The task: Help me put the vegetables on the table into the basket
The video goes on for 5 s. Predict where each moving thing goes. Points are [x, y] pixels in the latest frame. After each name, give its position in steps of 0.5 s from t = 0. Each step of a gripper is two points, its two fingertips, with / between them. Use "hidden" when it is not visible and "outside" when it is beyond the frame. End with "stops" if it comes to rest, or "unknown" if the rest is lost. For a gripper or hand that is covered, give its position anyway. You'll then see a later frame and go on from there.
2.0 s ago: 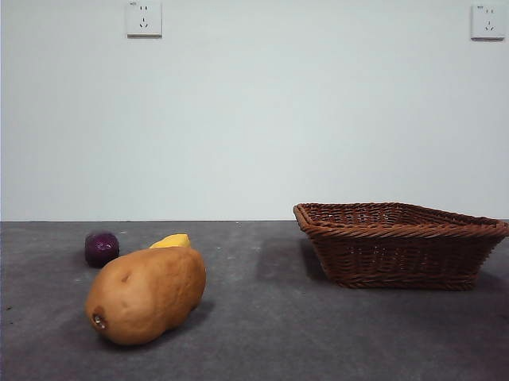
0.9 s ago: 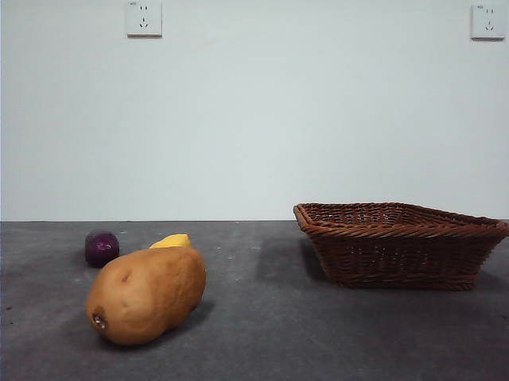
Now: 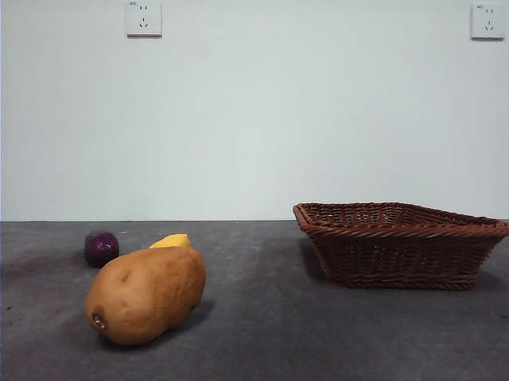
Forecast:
brown wicker basket: [400, 245] [400, 245] [400, 245] [400, 243] [405, 217] [426, 144] [437, 125] [437, 125] [440, 125] [456, 134] [449, 131]
yellow corn cob: [169, 251] [169, 251] [169, 251] [169, 251] [169, 251] [169, 251] [169, 251] [169, 251] [179, 238] [242, 161] [353, 89]
left gripper: outside [0, 132]/[21, 114] [0, 163]/[20, 146] [0, 169]/[26, 151] [18, 174]/[59, 155] [114, 203]/[164, 187] [147, 242]/[216, 234] [143, 247]/[211, 240] [152, 250]/[213, 246] [219, 160]/[262, 156] [335, 93]/[375, 78]
right gripper: outside [494, 122]/[507, 142] [432, 173]/[494, 192] [404, 222]/[473, 235] [441, 200]/[453, 202] [475, 125]/[486, 126] [497, 105]/[507, 107] [499, 104]/[507, 106] [501, 103]/[507, 105] [507, 114]/[507, 116] [507, 110]/[507, 111]

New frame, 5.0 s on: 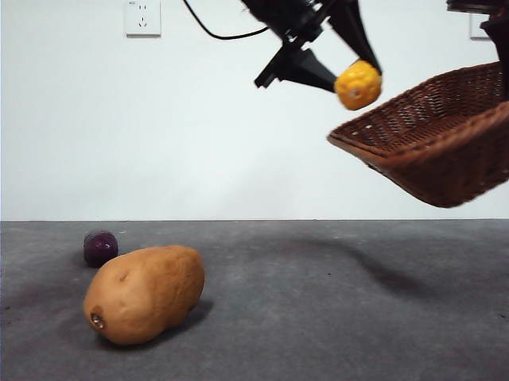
brown wicker basket: [449, 131] [418, 125] [422, 125] [421, 125] [421, 125] [417, 124] [403, 117] [352, 99] [348, 97] [381, 112] [396, 116]
yellow corn cob: [358, 86] [371, 124] [367, 136] [364, 136] [364, 136] [360, 134] [346, 126] hidden hidden [307, 127] [324, 131]
brown potato: [146, 295] [146, 295] [146, 295] [146, 295] [144, 295] [174, 230] [306, 0] [331, 15] [332, 81] [372, 102] [389, 106]
left gripper: [340, 90]/[380, 75] [325, 112]/[378, 75] [206, 31]/[257, 3] [146, 108]/[210, 76] [115, 267]/[183, 268] [153, 236]/[206, 245] [286, 22]/[327, 5] [310, 44]/[358, 24] [301, 64]/[382, 49] outside [59, 202]/[131, 201]
right gripper: [507, 110]/[507, 111] [472, 98]/[484, 99] [475, 103]/[487, 105] [472, 103]/[484, 105] [472, 103]/[484, 105] [470, 101]/[481, 103] [457, 93]/[468, 94] [391, 73]/[403, 74] [386, 67]/[398, 69] [420, 86]/[431, 88] [435, 92]/[446, 93]

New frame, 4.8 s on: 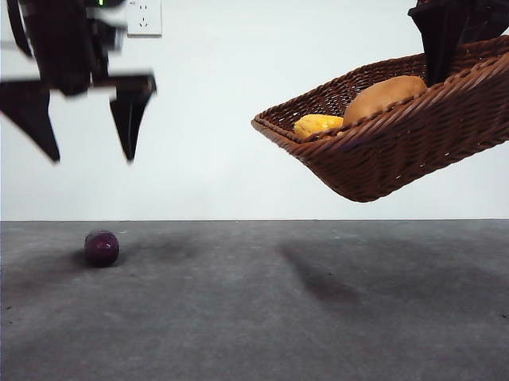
brown wicker basket: [394, 116] [398, 116] [399, 116] [396, 116] [385, 110] [373, 95] [368, 95] [375, 167] [390, 208] [401, 240] [399, 244]
yellow corn cob: [323, 130] [326, 132] [327, 132] [325, 131] [314, 123] hidden hidden [302, 170] [324, 202] [340, 227] [339, 230]
brown potato: [387, 107] [391, 106] [394, 105] [389, 106] [376, 99] hidden hidden [362, 154] [378, 197] [388, 230] [387, 233]
purple eggplant: [102, 248] [102, 248] [105, 248] [130, 170] [233, 62] [299, 37] [319, 60] [331, 142] [355, 182] [371, 212] [369, 216]
left gripper: [57, 162]/[130, 161] [62, 250]/[131, 248] [80, 247]/[120, 251] [105, 170]/[139, 171] [202, 68]/[246, 62] [273, 46]/[320, 36] [288, 35]/[335, 23] outside outside outside outside
right gripper: [433, 92]/[445, 94] [437, 91]/[449, 93] [439, 91]/[450, 92] [436, 92]/[447, 93] [428, 85]/[439, 86] [420, 67]/[431, 69] [413, 66]/[424, 68] [407, 140]/[419, 141] [423, 189]/[434, 191] [431, 224]/[453, 230] [418, 222]/[472, 237]

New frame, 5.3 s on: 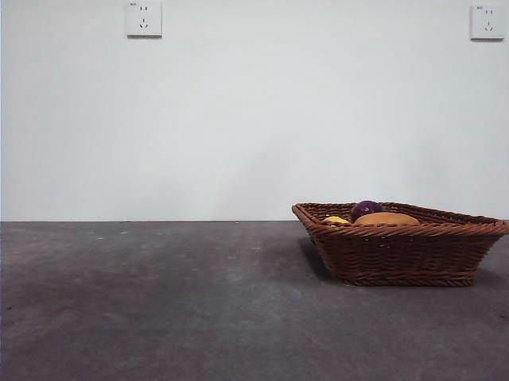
right gripper: outside outside outside outside outside outside [463, 21]/[507, 44] [462, 20]/[507, 43] [466, 20]/[507, 43] [473, 20]/[507, 43] outside

